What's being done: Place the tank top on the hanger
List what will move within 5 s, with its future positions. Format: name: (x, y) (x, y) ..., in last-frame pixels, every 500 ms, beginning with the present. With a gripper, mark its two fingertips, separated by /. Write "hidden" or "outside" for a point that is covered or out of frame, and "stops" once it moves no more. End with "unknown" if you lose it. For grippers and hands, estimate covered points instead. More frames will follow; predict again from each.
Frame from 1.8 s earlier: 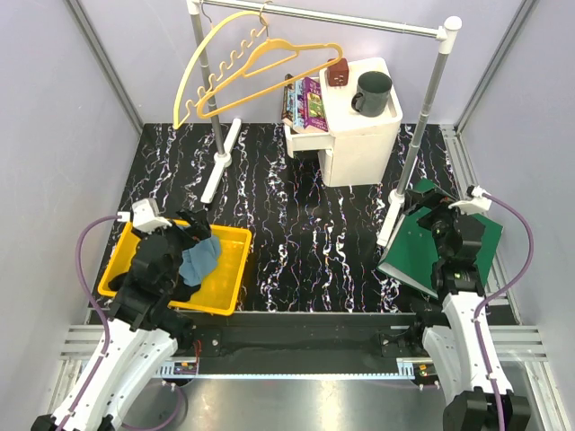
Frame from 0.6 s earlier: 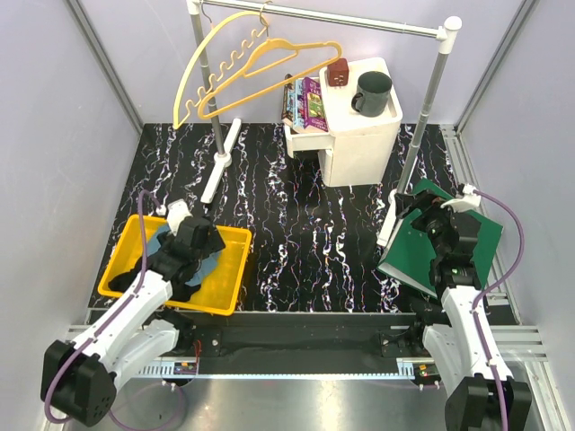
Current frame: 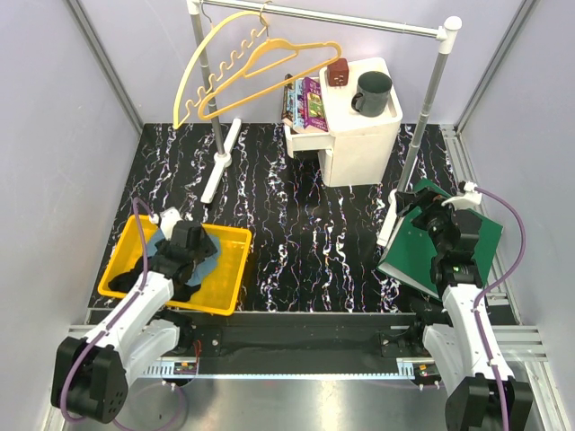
blue tank top: (186, 253) (189, 230) (220, 207) (287, 210) (321, 239) (321, 237) (321, 237) (321, 237) (321, 237) (315, 238) (307, 247)
yellow plastic bin: (175, 264) (175, 264) (175, 264) (175, 264) (175, 264) (175, 264) (166, 264) (157, 263) stops
black garment: (158, 276) (158, 276) (158, 276) (158, 276) (158, 276) (158, 276) (150, 275) (142, 275) stops
robot's left gripper: (184, 257)/(206, 244) (199, 237)/(199, 237) (214, 151)/(214, 151) (313, 120)/(313, 120) (296, 211)/(323, 226) (271, 255)/(297, 261) (254, 258)/(281, 259) (243, 251)/(271, 252) (280, 256)/(298, 259) (295, 232)/(295, 232) (255, 206)/(277, 204)
robot's right gripper: (398, 192)/(421, 201) (401, 194)/(424, 204) (402, 195)/(425, 206) (401, 197)/(424, 209) (392, 199)/(413, 211) (345, 212)/(370, 215) (326, 248)/(351, 247) (326, 266)/(350, 264) (333, 269)/(335, 269) (346, 233)/(346, 233) (352, 223)/(352, 223)

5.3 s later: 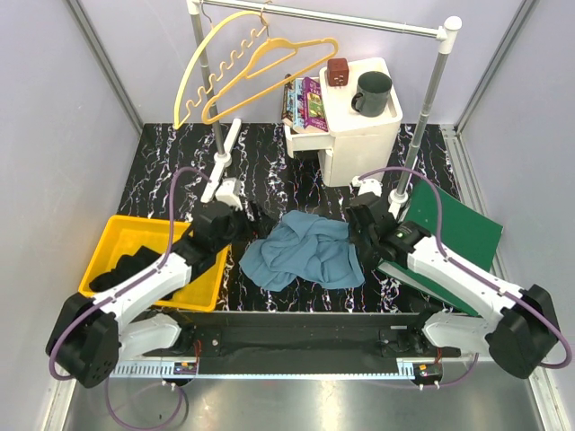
orange-yellow triangular hanger: (270, 72) (270, 72) (270, 72) (270, 72) (270, 72) (270, 72) (270, 72) (267, 69) (266, 64) (263, 80) (264, 170)
robot's left gripper: (252, 221)/(275, 221) (259, 237)/(280, 238) (276, 242)/(291, 245) (264, 243)/(286, 248) (224, 135)/(261, 145) (218, 71)/(253, 90) (227, 77)/(252, 94) (245, 91)/(246, 91) (247, 85)/(247, 85) (242, 104)/(242, 104) (239, 194)/(239, 194)
robot's right gripper: (352, 229)/(352, 229) (329, 234)/(356, 231) (325, 242)/(352, 238) (323, 237)/(349, 232) (319, 238)/(345, 232) (317, 243)/(342, 236) (318, 244)/(342, 236) (318, 246)/(342, 237) (318, 246)/(342, 237) (319, 246)/(342, 237) (323, 238)/(345, 222)

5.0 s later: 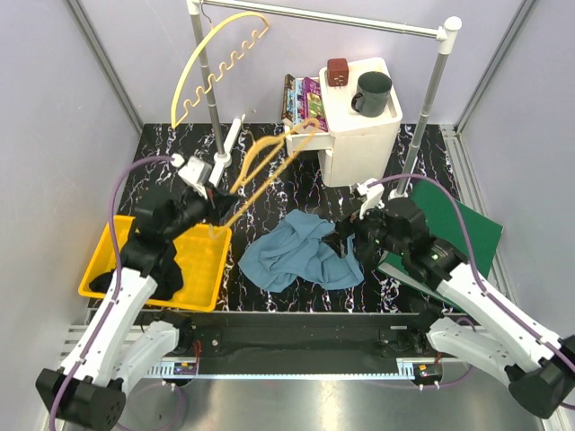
orange-yellow triangular hanger: (263, 169) (295, 215) (315, 245) (318, 255) (331, 252) (351, 235) (366, 230) (368, 229) (368, 229) (361, 232) (347, 241)
robot's left gripper: (239, 194)/(239, 194) (274, 234)/(274, 234) (278, 252)/(278, 252) (277, 256)/(277, 256) (277, 230)/(280, 259) (267, 219)/(287, 237) (286, 232)/(301, 243) (288, 234)/(298, 240) (293, 237)/(302, 242) (297, 238)/(297, 238) (268, 202)/(268, 202)
robot's right gripper: (323, 238)/(345, 222) (336, 214)/(358, 186) (321, 234)/(335, 205) (320, 255)/(326, 234) (330, 246)/(330, 246) (364, 215)/(364, 215) (373, 214)/(373, 214) (373, 214)/(373, 214) (372, 215)/(372, 215) (369, 216)/(369, 216) (352, 225)/(352, 225)

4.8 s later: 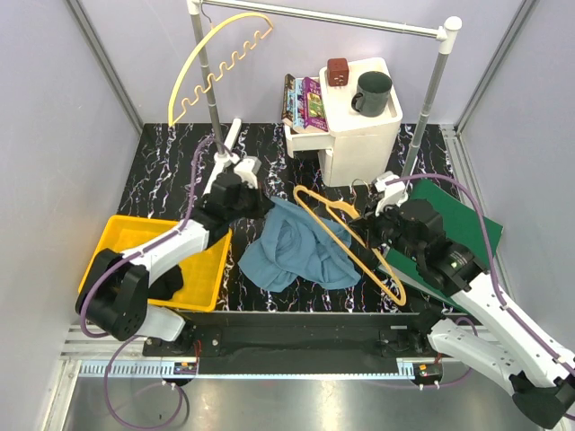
blue tank top: (298, 249) (294, 247) (289, 245) (287, 246) (287, 247) (286, 249) (285, 249) (285, 250) (283, 254) stops
orange-yellow triangular hanger: (350, 236) (341, 249) (336, 257) (321, 254) (315, 253) (313, 251) (306, 253) (303, 260) (301, 264) (298, 265) (297, 261)
robot's left gripper: (274, 204)/(274, 204) (267, 201)/(267, 201) (265, 192)/(265, 192) (283, 193)/(283, 193) (284, 187)/(284, 187) (254, 189)/(275, 191) (257, 194)/(275, 214) (280, 215)/(286, 237) (289, 223)/(290, 248) (294, 249)/(293, 259) (298, 259)/(298, 259)
robot's right gripper: (352, 221)/(352, 221) (343, 232)/(343, 232) (336, 243)/(336, 243) (321, 241)/(321, 241) (320, 240)/(320, 240) (320, 242)/(320, 242) (306, 238)/(306, 238) (304, 250)/(304, 250) (303, 253)/(303, 253) (299, 251)/(299, 251) (301, 255)/(307, 239)

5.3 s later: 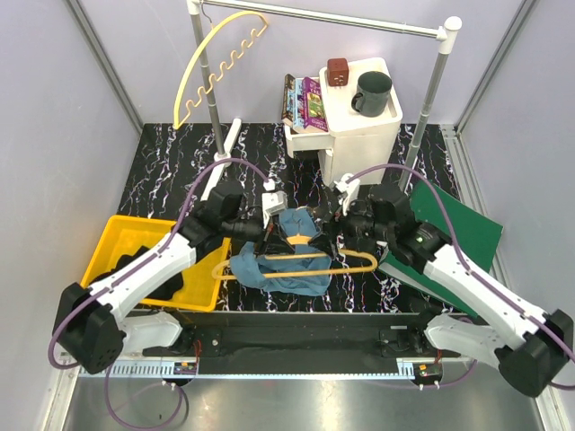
blue tank top: (284, 258) (282, 257) (280, 256) (280, 256) (280, 256) (280, 256) (282, 254) (286, 251) (287, 245) (287, 242) (288, 240)
orange-yellow triangular hanger: (296, 258) (271, 232) (259, 230) (260, 232) (260, 232) (261, 232) (264, 230) (267, 229) (272, 230) (275, 233) (277, 234)
robot's left gripper: (295, 249)/(295, 249) (272, 220)/(272, 220) (258, 218)/(259, 218) (260, 219)/(260, 220) (260, 220)/(260, 220) (262, 220)/(262, 220) (261, 218)/(261, 218) (261, 217)/(261, 217) (269, 223)/(269, 223) stops
robot's right gripper: (310, 242)/(325, 222) (320, 228)/(337, 215) (308, 269)/(324, 256) (303, 278)/(314, 268) (299, 289)/(310, 279) (294, 280)/(298, 276) (307, 263)/(307, 263) (341, 226)/(341, 226) (350, 198)/(350, 198) (357, 182)/(357, 182) (359, 180)/(359, 180)

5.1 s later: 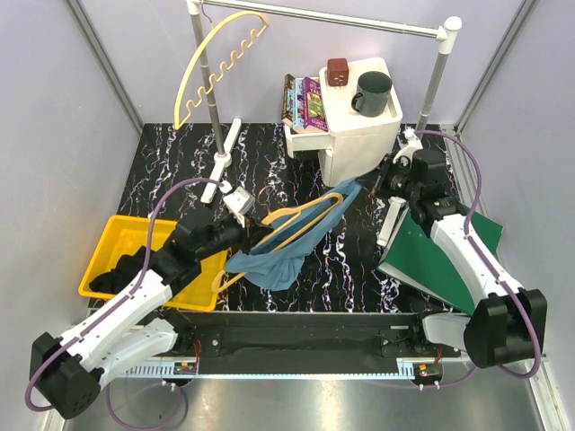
blue tank top: (288, 240) (284, 244) (283, 244) (281, 247) (268, 243) (265, 205) (268, 158) (266, 137) (263, 125) stops
orange-yellow triangular hanger: (278, 234) (277, 236) (272, 235) (266, 235) (243, 225) (245, 166) (256, 98) (257, 75) (255, 65) (254, 60) (257, 66)
robot's left gripper: (272, 227)/(272, 227) (273, 228)/(274, 228) (269, 225)/(269, 225) (265, 225)/(265, 225) (239, 215)/(240, 215) (233, 131)/(233, 131) (259, 76)/(259, 76) (246, 60)/(246, 60) (254, 50)/(255, 50) (251, 48)/(252, 48) (242, 48)/(269, 53)
robot's right gripper: (357, 180)/(357, 180) (305, 189)/(305, 189) (308, 187)/(308, 187) (309, 184)/(331, 181) (328, 186)/(352, 184) (333, 206)/(356, 205) (330, 209)/(350, 207) (326, 210)/(345, 207) (323, 210)/(341, 207) stops

